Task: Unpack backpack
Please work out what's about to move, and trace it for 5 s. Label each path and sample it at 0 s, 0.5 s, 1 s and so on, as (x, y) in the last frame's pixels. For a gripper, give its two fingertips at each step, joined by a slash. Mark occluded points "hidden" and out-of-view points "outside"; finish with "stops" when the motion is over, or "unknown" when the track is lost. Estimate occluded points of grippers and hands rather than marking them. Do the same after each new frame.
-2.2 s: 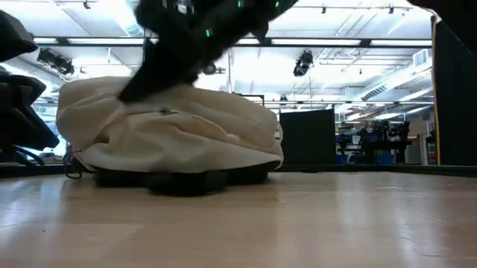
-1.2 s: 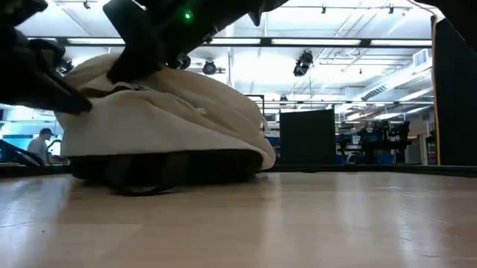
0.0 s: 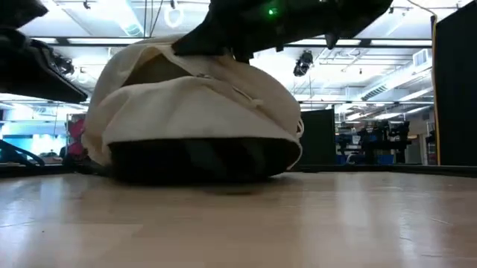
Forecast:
beige and black backpack: (192, 115) (192, 115) (195, 119) (199, 119) (203, 119) (203, 117) (201, 121) (199, 119) (198, 122) (196, 124) (195, 124)
left gripper: (84, 100)/(87, 96) (115, 86)/(118, 81) (154, 100)/(157, 95) (161, 94)/(165, 89) (169, 88)/(172, 83) (160, 83)/(165, 77) (159, 61)/(162, 56) (160, 42)/(164, 35) (171, 46)/(175, 41) (175, 35)/(178, 29) (168, 30)/(171, 24)
right gripper: (176, 54)/(172, 47) (174, 54)/(170, 48) (174, 54)/(170, 48) (177, 56)/(174, 49) (181, 57)/(178, 50) (177, 47)/(174, 40) (181, 57)/(177, 50) (173, 57)/(168, 50) (210, 44)/(209, 33) (254, 71)/(252, 61) (289, 135)/(282, 131)

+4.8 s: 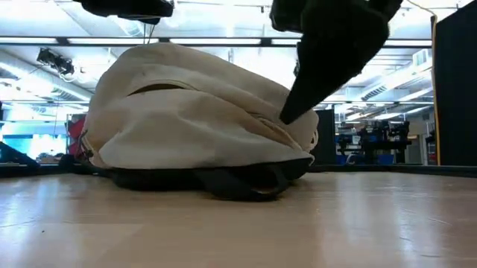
beige and black backpack: (196, 124) (192, 126) (191, 126) (190, 127) (190, 127) (190, 128) (191, 128) (195, 128) (199, 128) (214, 128) (244, 130)
left gripper: (170, 15)/(173, 7) (164, 53)/(168, 48) (175, 50)/(179, 45) (187, 50)/(190, 44) (201, 60)/(205, 54) (215, 70)/(220, 64) (224, 77)/(230, 71) (217, 72)/(222, 67) (209, 68)/(214, 63) (186, 78)/(191, 73) (141, 109)/(146, 106)
right gripper: (287, 124)/(281, 118) (293, 153)/(285, 149) (267, 125)/(260, 120) (245, 100)/(240, 93) (240, 87)/(235, 80) (236, 74)/(230, 67) (234, 68)/(229, 61) (246, 89)/(239, 83) (257, 111)/(249, 106) (280, 122)/(272, 117) (322, 118)/(313, 113)

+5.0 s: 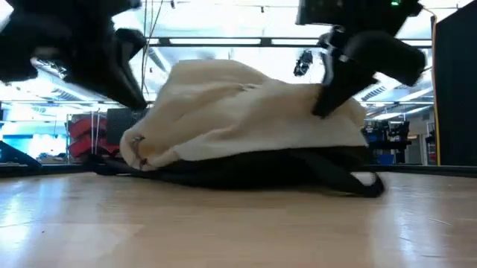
beige and black backpack: (244, 130) (249, 128) (244, 129) (244, 130) (243, 132) (260, 134) (274, 130) (278, 124) (283, 126) (289, 128) (291, 128)
left gripper: (141, 109)/(146, 106) (162, 72)/(167, 67) (166, 79)/(183, 74) (171, 95)/(183, 89) (175, 109)/(181, 103) (127, 138)/(133, 134) (116, 126)/(121, 121) (154, 65)/(160, 61) (177, 19)/(185, 14) (143, 73)/(150, 68) (104, 105)/(110, 102)
right gripper: (322, 118)/(313, 113) (314, 117)/(304, 112) (307, 119)/(297, 114) (303, 119)/(293, 114) (300, 120)/(290, 115) (328, 127)/(317, 124) (350, 112)/(339, 109) (249, 9)/(244, 6) (211, 100)/(203, 95) (236, 111)/(228, 106) (252, 118)/(243, 113)

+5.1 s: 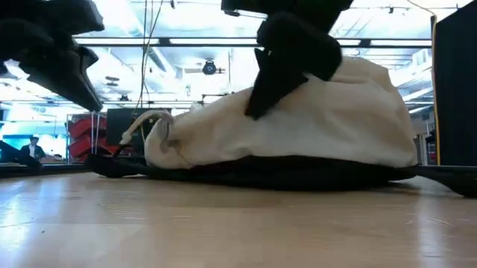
left gripper: (95, 111)/(101, 107) (121, 66)/(126, 63) outside outside (108, 24)/(110, 20) (95, 1)/(96, 0) (118, 27)/(119, 22) (128, 58)/(130, 54) (130, 63)/(132, 60) stops
right gripper: (255, 119)/(246, 115) (181, 72)/(173, 44) outside outside (349, 24)/(347, 20) (361, 16)/(360, 12) (373, 40)/(372, 36) (369, 58)/(367, 54) (376, 79)/(375, 75) stops

